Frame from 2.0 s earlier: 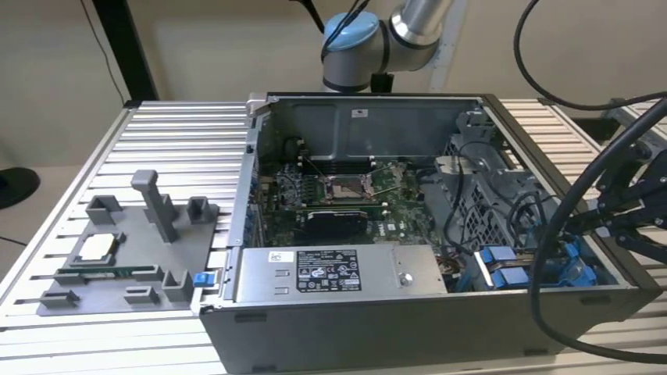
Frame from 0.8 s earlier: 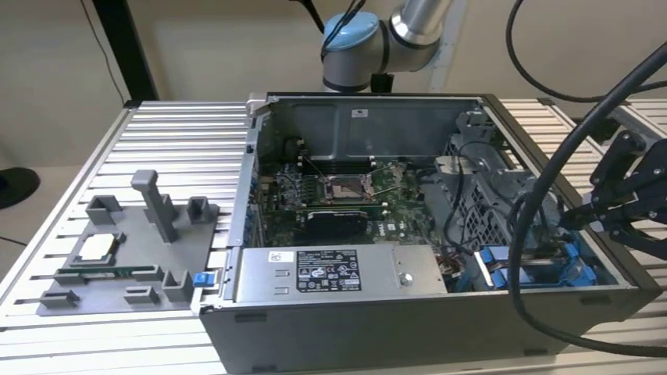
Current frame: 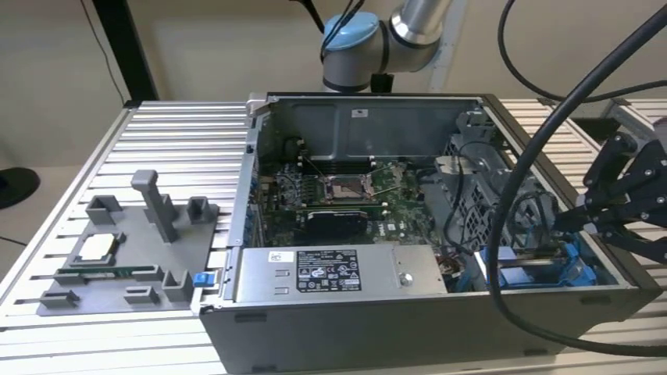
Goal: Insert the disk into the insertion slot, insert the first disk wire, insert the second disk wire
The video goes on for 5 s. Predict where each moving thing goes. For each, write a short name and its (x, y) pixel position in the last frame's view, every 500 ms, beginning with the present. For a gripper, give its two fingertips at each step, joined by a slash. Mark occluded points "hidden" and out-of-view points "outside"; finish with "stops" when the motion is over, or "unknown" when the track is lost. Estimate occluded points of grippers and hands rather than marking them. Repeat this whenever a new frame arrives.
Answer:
gripper: (565, 222)/(565, 222) (561, 224)/(561, 224) (565, 237)/(565, 237) (569, 249)/(569, 249) (570, 244)/(570, 244) (573, 234)/(573, 234) (567, 231)/(567, 231) (564, 226)/(564, 226) (559, 221)/(559, 221) (550, 219)/(550, 219) (554, 228)/(554, 228)

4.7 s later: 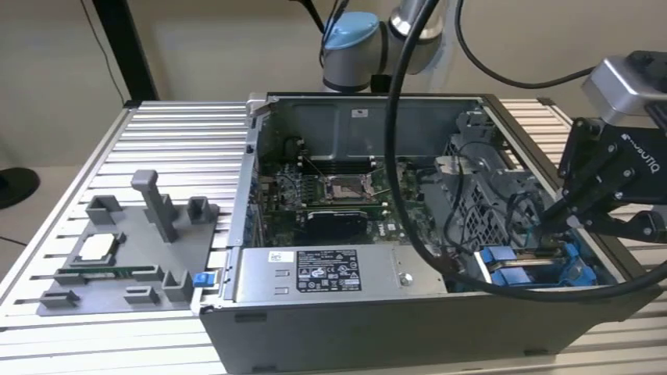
gripper: (551, 222)/(551, 222) (551, 229)/(551, 229) (540, 231)/(540, 231) (530, 232)/(530, 232) (531, 233)/(531, 233) (531, 236)/(531, 236) (535, 238)/(535, 238) stops

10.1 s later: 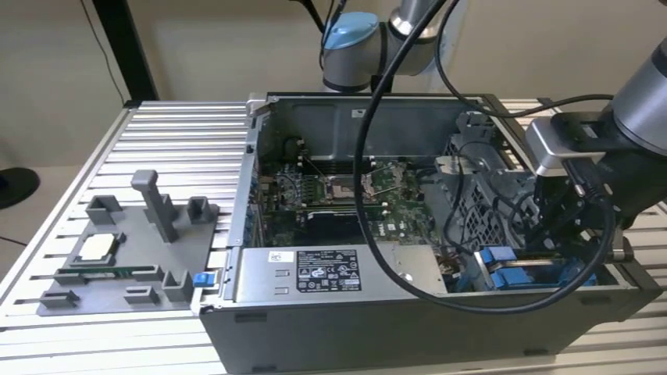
gripper: (535, 243)/(535, 243) (534, 245)/(534, 245) (524, 210)/(554, 276) (525, 210)/(554, 276) (530, 201)/(561, 268) (538, 188)/(572, 256) (547, 173)/(584, 242) (556, 160)/(596, 230) (560, 153)/(602, 223) stops

